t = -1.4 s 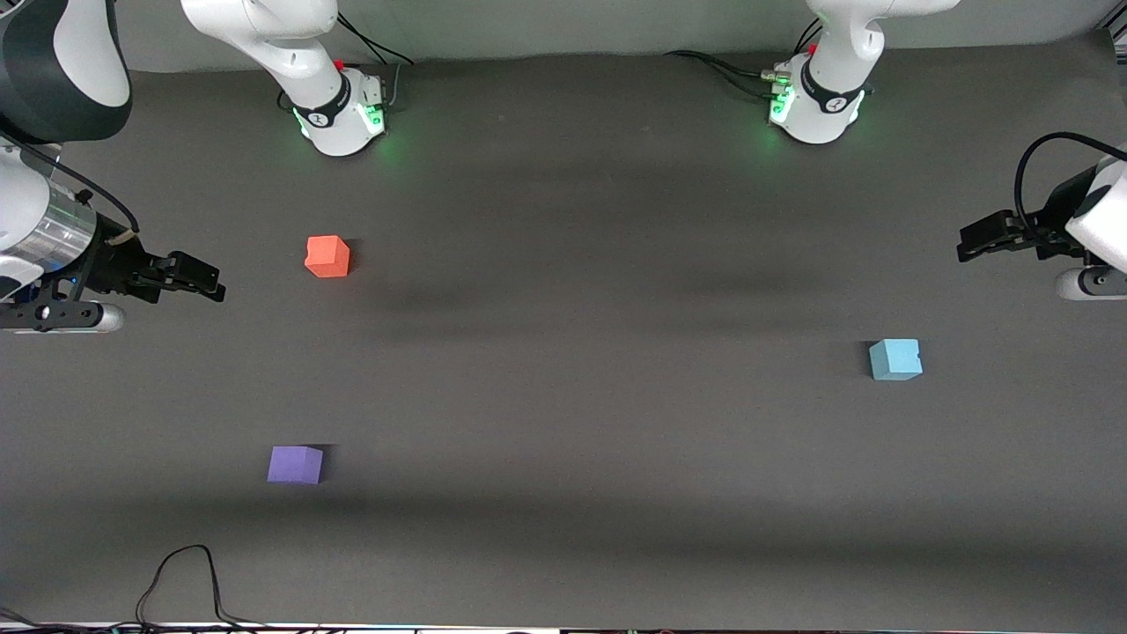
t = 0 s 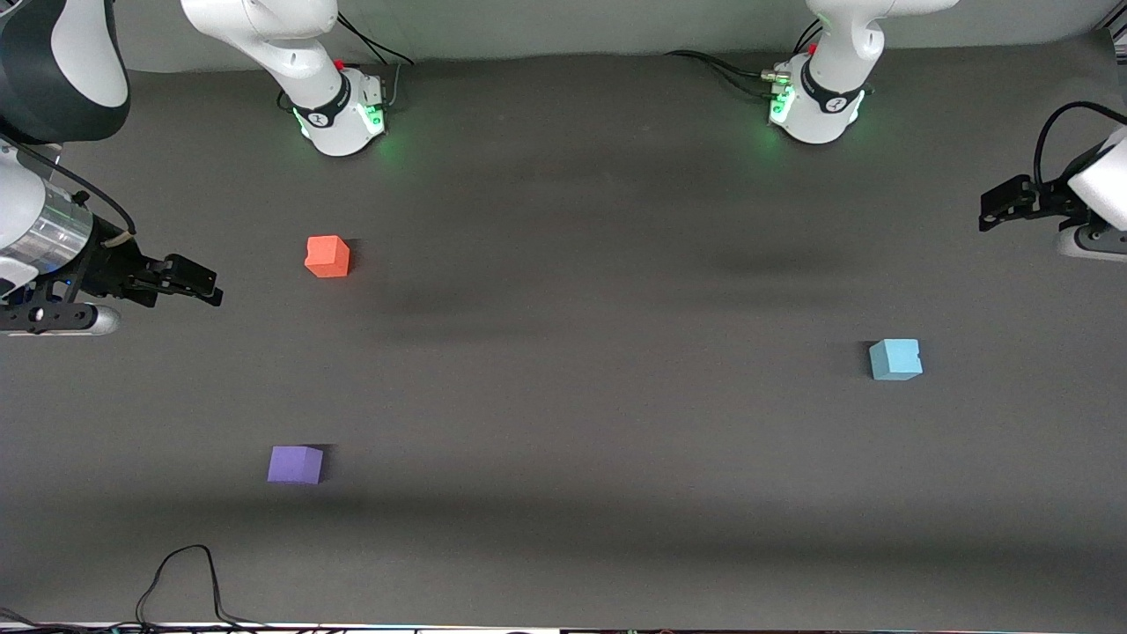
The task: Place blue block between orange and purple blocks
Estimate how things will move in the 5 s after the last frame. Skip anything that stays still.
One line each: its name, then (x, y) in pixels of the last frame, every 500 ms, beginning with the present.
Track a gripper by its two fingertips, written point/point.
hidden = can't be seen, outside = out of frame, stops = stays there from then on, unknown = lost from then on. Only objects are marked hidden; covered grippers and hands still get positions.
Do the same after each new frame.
light blue block: (896, 359) (896, 359) (896, 359) (896, 359) (896, 359) (906, 362) (847, 355) (720, 339) (616, 329) (541, 322) hidden
robot's left gripper: (985, 225)/(1060, 232) (949, 280)/(1014, 287) (910, 322)/(966, 328) (886, 354)/(937, 360) (876, 358)/(924, 362) (891, 368)/(921, 370) (871, 358)/(903, 357) (659, 329)/(691, 325) (532, 316)/(559, 311) (525, 324)/(552, 319) (530, 336)/(578, 325)

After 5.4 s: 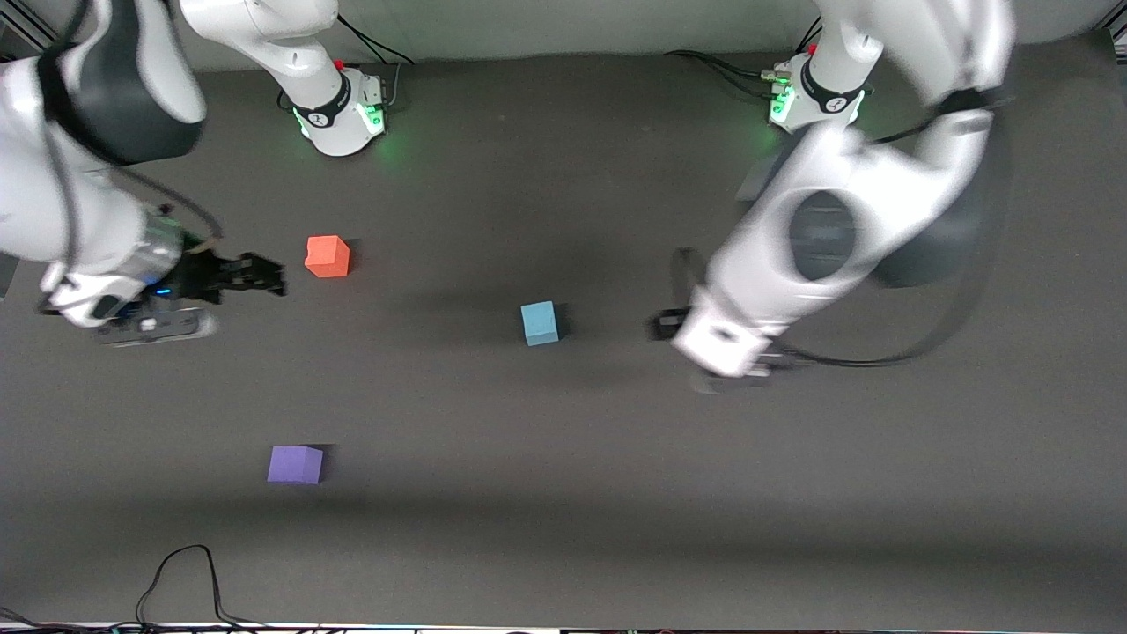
light blue block: (541, 322) (541, 322) (541, 322) (541, 322) (529, 322) (465, 323) (360, 324) (291, 334) (308, 349) stops
robot's left gripper: (672, 334)/(733, 322) (916, 296)/(982, 290) (949, 272)/(1019, 267) (966, 263)/(1039, 258) (961, 252)/(1035, 249) stops
robot's right gripper: (225, 296)/(284, 289) (425, 290)/(480, 276) (512, 312)/(560, 301) (519, 324)/(563, 315) (515, 327)/(554, 319) (494, 330)/(521, 326) (345, 319)/(374, 321) (274, 333)/(297, 333) (294, 348)/(317, 349) (286, 349)/(325, 351) (241, 330)/(286, 328)

